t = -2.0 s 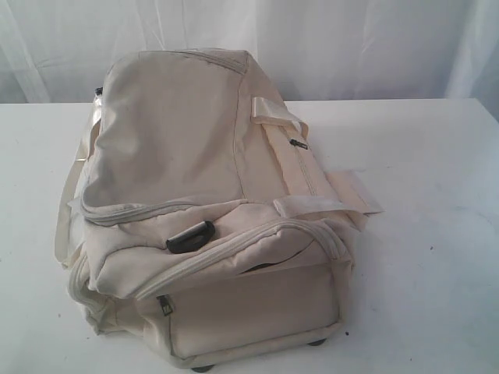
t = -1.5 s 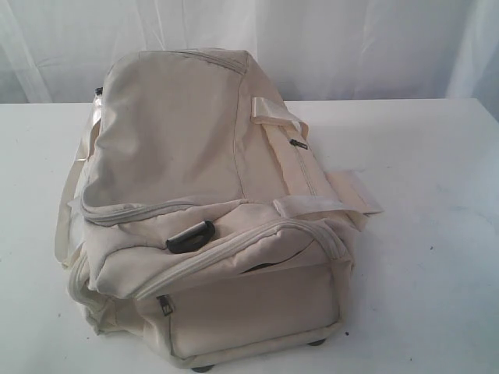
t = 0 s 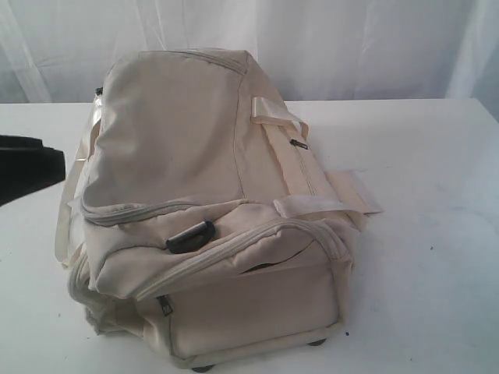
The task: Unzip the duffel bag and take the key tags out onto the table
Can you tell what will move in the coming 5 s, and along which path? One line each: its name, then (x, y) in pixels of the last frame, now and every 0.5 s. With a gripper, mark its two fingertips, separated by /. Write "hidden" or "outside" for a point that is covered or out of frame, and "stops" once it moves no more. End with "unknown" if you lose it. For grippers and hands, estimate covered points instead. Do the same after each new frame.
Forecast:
beige duffel bag: (207, 212) (207, 212) (207, 212) (208, 212) (205, 211) (185, 207) (172, 207) (175, 214) (190, 225) (203, 236) (216, 247)
robot's left gripper: (12, 118)/(39, 119) (76, 244)/(96, 290) (66, 212)/(97, 256) (85, 218)/(115, 253) (113, 249)/(119, 254) outside/(0, 197) outside outside outside outside/(1, 77) outside
robot's right gripper: outside (416, 62)/(416, 62) (412, 59)/(416, 59) (359, 78)/(419, 81) (285, 54)/(334, 46) (252, 65)/(293, 46) (238, 91)/(267, 69) (289, 87)/(293, 84) (351, 127)/(357, 125) (381, 192)/(387, 188) (364, 184)/(371, 181)

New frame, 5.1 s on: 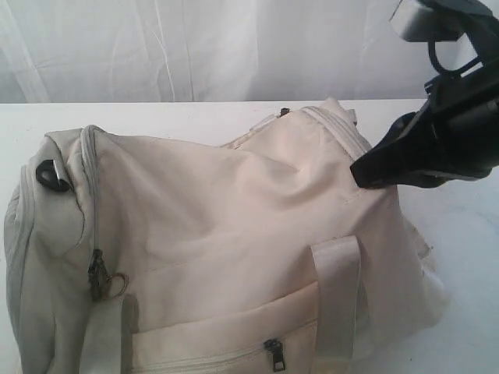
beige duffel bag: (218, 249) (219, 245) (219, 242) (213, 242) (206, 241) (195, 237) (191, 235) stops
robot's left gripper: outside outside outside/(21, 222) (30, 224)/(41, 219) outside outside outside stops
robot's right gripper: (356, 172)/(363, 169) (353, 142)/(360, 140) (355, 119)/(362, 117) (350, 109)/(357, 108) (371, 166)/(378, 163) (374, 193)/(384, 188) (237, 136)/(265, 116) (94, 210)/(129, 178) (81, 210)/(111, 188) (82, 205)/(108, 188) (81, 188)/(108, 170)

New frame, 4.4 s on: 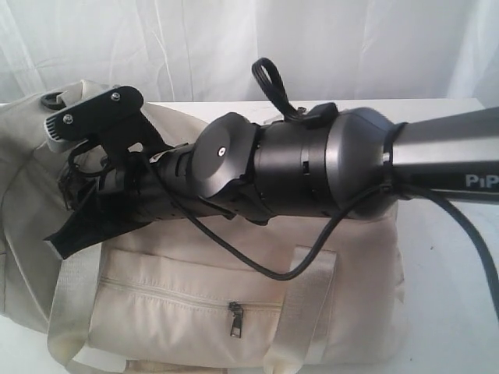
robot's left gripper: outside outside outside outside outside outside outside outside/(20, 68) (98, 32)/(140, 50) (125, 46)/(132, 49) (86, 14)/(93, 18)
robot's right gripper: (83, 209)/(110, 191) (81, 189)/(108, 172) (96, 136)/(123, 119) (142, 82)/(168, 68) (146, 54)/(170, 43) (174, 68)/(194, 60) (176, 73)/(196, 64) (161, 76)/(180, 65) (148, 65)/(167, 53) (150, 70)/(168, 57) (195, 50)/(196, 49)

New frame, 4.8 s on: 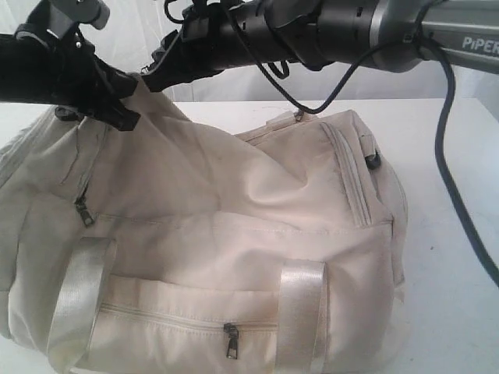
beige duffel bag: (196, 239) (196, 244) (196, 248) (195, 251) (194, 251) (193, 252) (193, 253) (193, 255) (193, 258) (194, 255) (194, 254)
robot's left gripper: (113, 24)/(120, 28) (72, 33)/(79, 37) (81, 100)/(86, 105) (67, 113)/(72, 117) (41, 120)/(47, 124) (45, 133)/(51, 137) outside/(39, 44) (13, 51)/(55, 69) (29, 74)/(68, 90) (15, 78)/(50, 86) (23, 82)/(40, 86)
robot's right gripper: (163, 60)/(181, 48) (204, 64)/(204, 64) (158, 142)/(168, 141) (122, 247)/(132, 243) (114, 229)/(124, 225) (115, 152)/(127, 147) (114, 177)/(136, 165) (111, 231)/(127, 218) (89, 286)/(101, 276) (65, 263)/(88, 249) (87, 112)/(128, 122)

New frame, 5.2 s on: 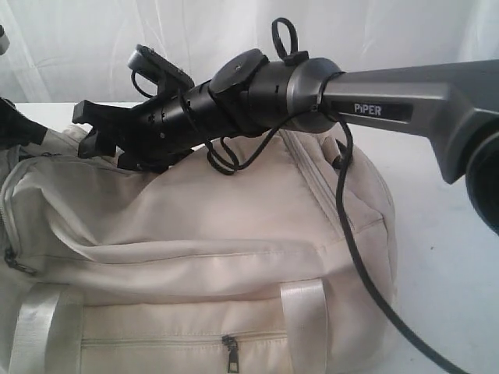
robot's left gripper: (31, 80)/(37, 82) (34, 70)/(40, 70) (35, 69)/(41, 69) (32, 65)/(39, 65) (32, 65)/(39, 65) (33, 65)/(40, 66) (34, 61)/(41, 61) (35, 60)/(42, 60) (34, 59)/(41, 59) (34, 58)/(41, 59) (33, 54)/(40, 55)
robot's right gripper: (84, 148)/(121, 162) (70, 180)/(109, 188) (69, 182)/(109, 188) (73, 141)/(111, 158) (76, 146)/(101, 165) (77, 137)/(103, 164) (83, 141)/(109, 167) (86, 145)/(99, 158) (82, 129)/(83, 129) (113, 113)/(114, 114) (167, 119)/(167, 120)

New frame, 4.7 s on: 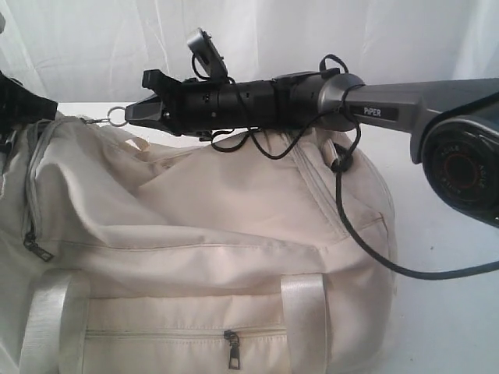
robot's right gripper: (131, 115)/(132, 115) (184, 115)/(184, 116) (209, 106)/(210, 108) (122, 178)/(127, 181) (104, 203)/(110, 206) (126, 101)/(148, 124) (146, 144)/(176, 160) (128, 155)/(155, 172) (128, 162)/(140, 170) (157, 142)/(157, 142) (204, 104)/(204, 105)

